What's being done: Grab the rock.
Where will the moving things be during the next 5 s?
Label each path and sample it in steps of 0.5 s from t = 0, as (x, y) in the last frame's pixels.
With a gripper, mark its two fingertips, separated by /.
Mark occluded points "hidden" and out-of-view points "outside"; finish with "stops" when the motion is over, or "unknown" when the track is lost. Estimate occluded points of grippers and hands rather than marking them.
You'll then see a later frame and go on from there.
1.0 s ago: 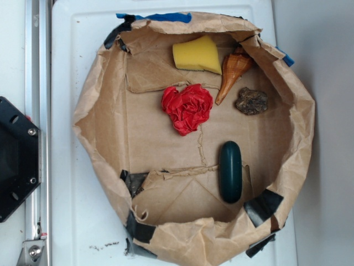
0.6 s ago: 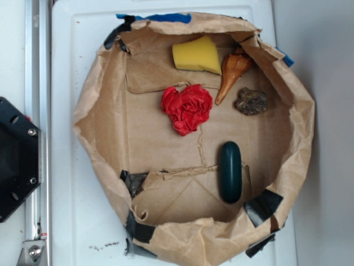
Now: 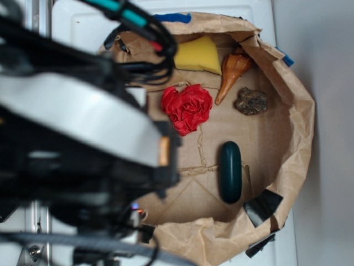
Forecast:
robot's right gripper: (132, 120)/(130, 205) (195, 93)/(193, 167) (196, 93)/(194, 167) (215, 88)/(217, 146) (227, 100)/(228, 152) (230, 99)/(230, 151) (229, 103)/(231, 154) (222, 100)/(226, 151) (222, 84)/(232, 134) (233, 73)/(246, 120) (243, 72)/(256, 119)

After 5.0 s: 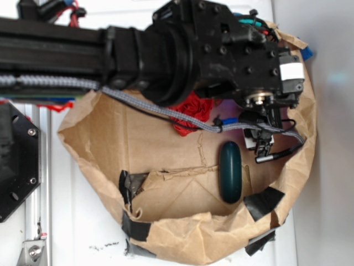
dark green oval case: (230, 172) (229, 172) (226, 173) (225, 173) (225, 173) (225, 173) (225, 173) (225, 173) (220, 176) stops
robot's right gripper: (243, 72)/(256, 119) (245, 72)/(255, 120) (241, 74)/(248, 121) (239, 73)/(245, 121) (251, 73)/(258, 120) (258, 70)/(260, 116) (261, 78)/(262, 112) (260, 80)/(261, 113) (237, 91)/(237, 126) (214, 101)/(213, 140) (192, 106)/(186, 150)

